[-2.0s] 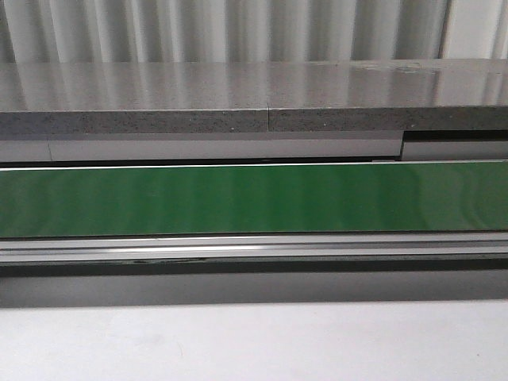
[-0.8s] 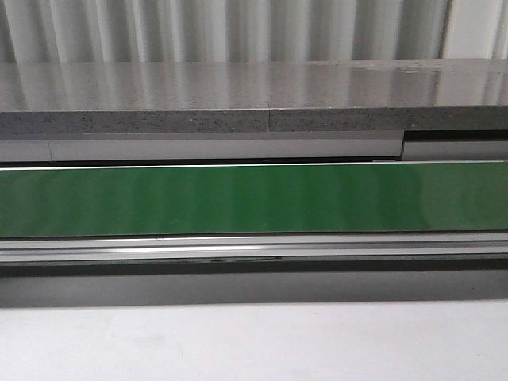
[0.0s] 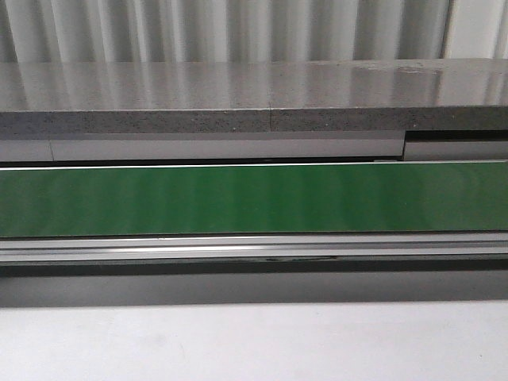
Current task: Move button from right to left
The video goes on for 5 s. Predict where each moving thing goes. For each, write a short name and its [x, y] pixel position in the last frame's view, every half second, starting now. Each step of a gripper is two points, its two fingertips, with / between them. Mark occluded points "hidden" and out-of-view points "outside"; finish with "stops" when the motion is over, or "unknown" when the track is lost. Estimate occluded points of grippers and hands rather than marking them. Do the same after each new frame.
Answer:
yellow-capped push button with black and blue body: hidden hidden hidden hidden hidden hidden hidden hidden [504, 162] [496, 166] [483, 173]

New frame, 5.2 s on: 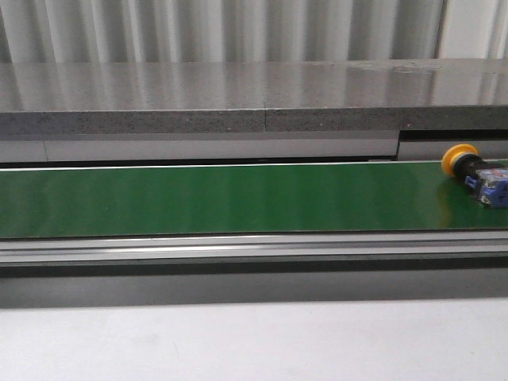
yellow-capped push button with black and blue body: [478, 175] [455, 176] [430, 177] [406, 178] [379, 178] [352, 179] [322, 179] [292, 180] [269, 180] [242, 181] [240, 144]
robot's left gripper: outside outside outside outside outside outside [28, 125]/[91, 113] [189, 159]/[250, 152] [243, 169]/[303, 158] [219, 210]/[276, 206] [234, 187]/[266, 186]

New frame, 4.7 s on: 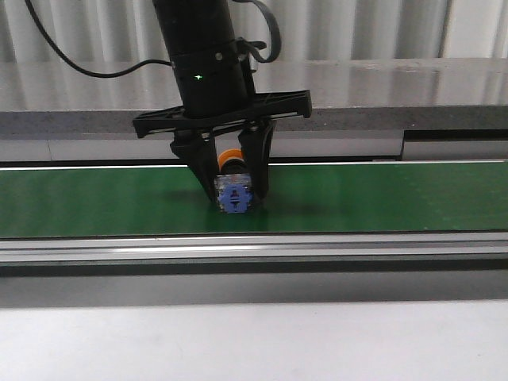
yellow-capped push button with black and blue body: [233, 182] [245, 119] [127, 67] hidden hidden hidden hidden hidden hidden hidden hidden
robot's left gripper: [226, 212]/[260, 210] [237, 146]/[267, 144] [124, 91]/[151, 89] outside outside outside outside outside outside outside outside

